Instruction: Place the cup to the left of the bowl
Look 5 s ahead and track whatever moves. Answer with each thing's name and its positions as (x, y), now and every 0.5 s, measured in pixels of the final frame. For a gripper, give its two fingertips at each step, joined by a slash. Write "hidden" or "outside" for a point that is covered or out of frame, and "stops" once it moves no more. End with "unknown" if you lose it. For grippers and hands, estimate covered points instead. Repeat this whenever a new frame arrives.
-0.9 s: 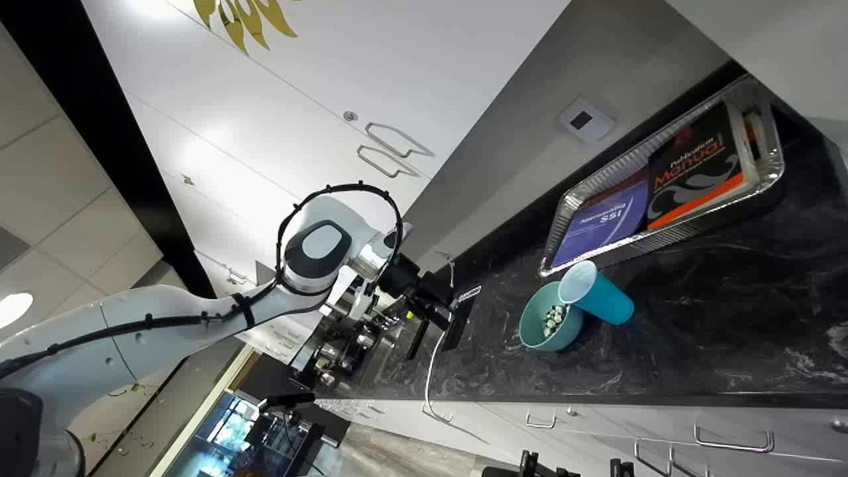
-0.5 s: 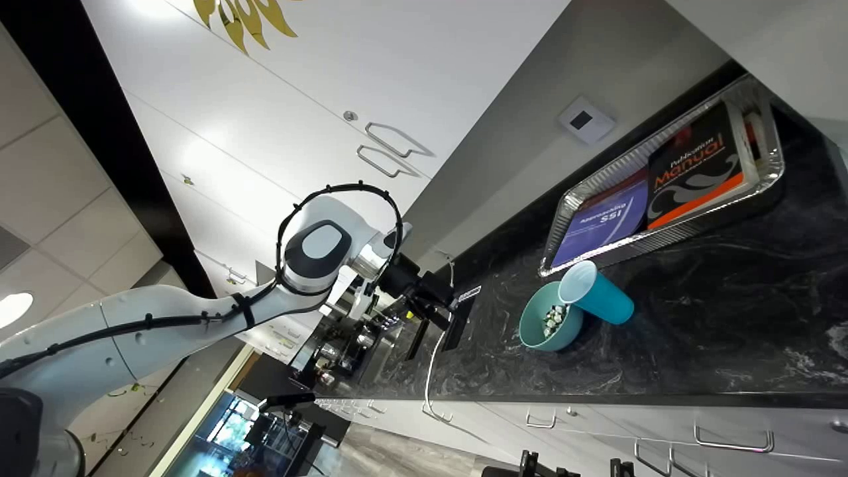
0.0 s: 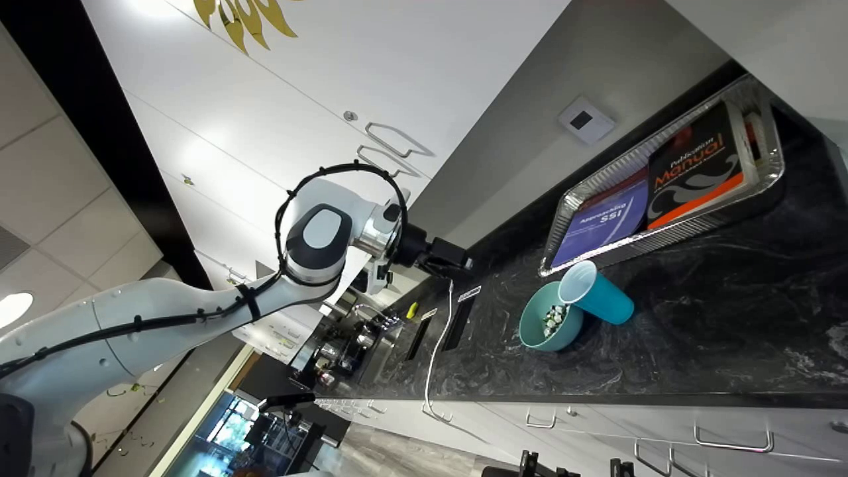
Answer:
blue plastic cup: (596, 293) (596, 293) (596, 293) (596, 293) (596, 293) (596, 293) (600, 290) (595, 285) (527, 295) (482, 315) (470, 341)
gripper: (481, 273)/(464, 281) (535, 252)/(516, 252) (579, 277)/(555, 271) (592, 294)/(564, 283) (605, 296)/(575, 284) (621, 297)/(597, 287) (614, 292)/(609, 290) (594, 278)/(592, 278) (524, 276)/(522, 276) (471, 300)/(469, 301) (468, 319)/(467, 320)

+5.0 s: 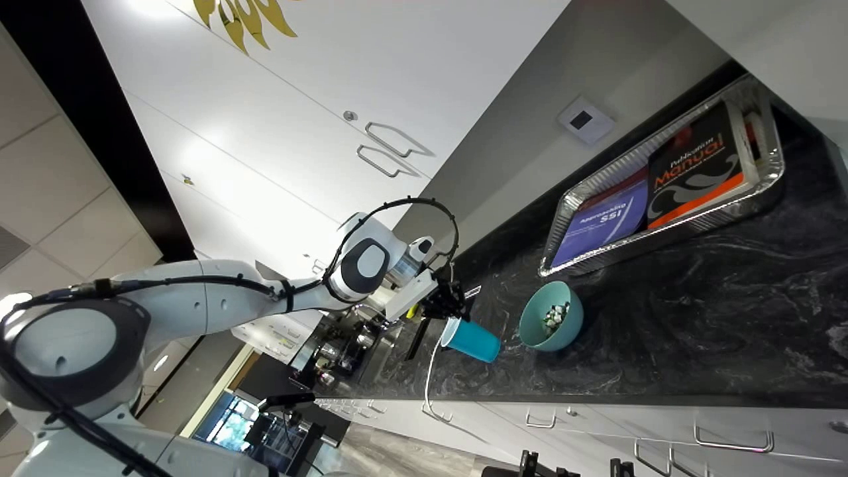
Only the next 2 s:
blue plastic cup: (470, 341) (476, 342) (483, 330) (495, 330) (501, 328)
gripper: (468, 319)/(467, 320) (473, 322)/(472, 323) (482, 310)/(480, 311) (491, 310)/(490, 311) (494, 302)/(484, 316)

